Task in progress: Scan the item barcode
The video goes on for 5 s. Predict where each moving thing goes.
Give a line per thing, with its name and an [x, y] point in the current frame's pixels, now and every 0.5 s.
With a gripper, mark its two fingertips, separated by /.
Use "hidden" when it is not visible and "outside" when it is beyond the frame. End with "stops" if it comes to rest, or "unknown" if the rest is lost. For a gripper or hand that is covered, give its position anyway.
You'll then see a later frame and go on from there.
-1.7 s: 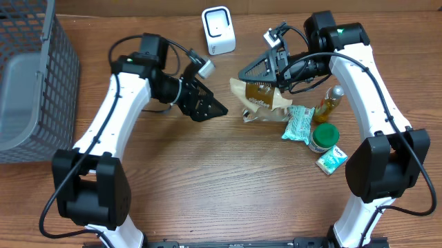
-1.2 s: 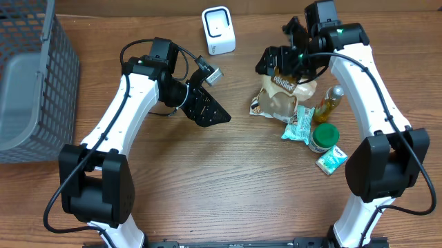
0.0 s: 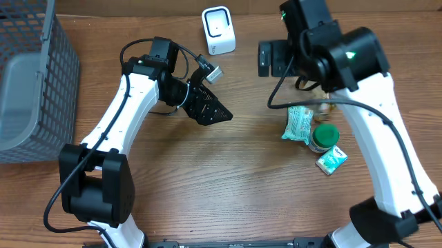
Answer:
beige and brown snack pouch: [312, 90] [299, 79] [286, 70] [275, 70] [267, 78] [262, 84] [261, 86] [263, 84] [266, 83] [273, 86] [281, 103]
robot's left gripper: [218, 102]/[232, 116] [233, 98]/[238, 112] [249, 95]/[243, 114] [248, 91]/[243, 112] [241, 86]/[239, 108] [254, 91]/[247, 114] [260, 94]/[253, 118] [262, 88]/[256, 106] [263, 97]/[262, 100] [261, 101]/[261, 104] [260, 123]/[262, 126]
robot's right gripper: [263, 58]/[305, 56] [238, 44]/[278, 37] [230, 47]/[267, 36] [224, 54]/[257, 41] [219, 62]/[247, 47] [218, 66]/[244, 50] [218, 67]/[243, 51] [218, 68]/[243, 52] [220, 61]/[249, 46] [266, 21]/[314, 17] [272, 26]/[319, 24]

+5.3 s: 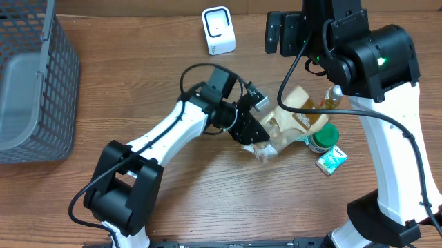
beige and brown snack pouch: [287, 125] [276, 141] stops
robot's left gripper: [256, 127]/[268, 139] [221, 109]/[247, 117] [210, 107]/[237, 113] stops
robot's right gripper: [271, 28]/[318, 26] [272, 31]/[319, 29] [272, 31]/[319, 29] [272, 31]/[319, 29] [286, 29]/[337, 28] [340, 64]/[399, 63] [341, 117]/[391, 115] [340, 150]/[382, 146] [333, 166]/[373, 160] [328, 159]/[366, 151] [338, 144]/[377, 128]

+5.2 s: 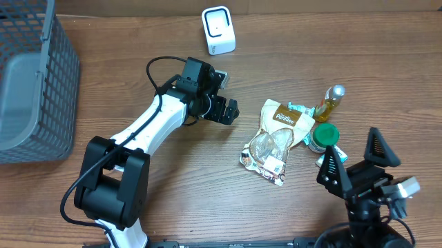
robot's left gripper: [210, 107]/[237, 114] [210, 107]/[237, 114] [210, 107]/[237, 114] [210, 107]/[237, 114] [210, 107]/[237, 114] [210, 107]/[237, 114] [210, 107]/[237, 114] [210, 107]/[237, 114] [210, 107]/[237, 114] [207, 106]/[234, 113] [200, 104]/[229, 111]
robot's right gripper: [331, 144]/[369, 128] [311, 139]/[345, 128] [296, 145]/[327, 138] [299, 143]/[332, 137] stops

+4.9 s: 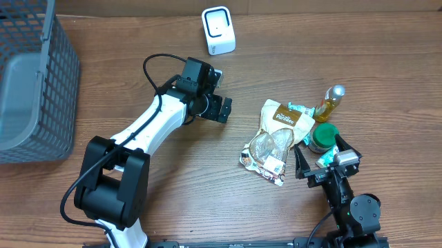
robot's left gripper: [201, 104]/[229, 111] [200, 105]/[228, 112] [192, 89]/[224, 101] [160, 119]/[192, 129] [153, 119]/[187, 129] [148, 120]/[182, 131] [142, 137]/[176, 147] [132, 145]/[167, 152] [124, 142]/[161, 148] [111, 147]/[149, 144] [113, 146]/[150, 144]

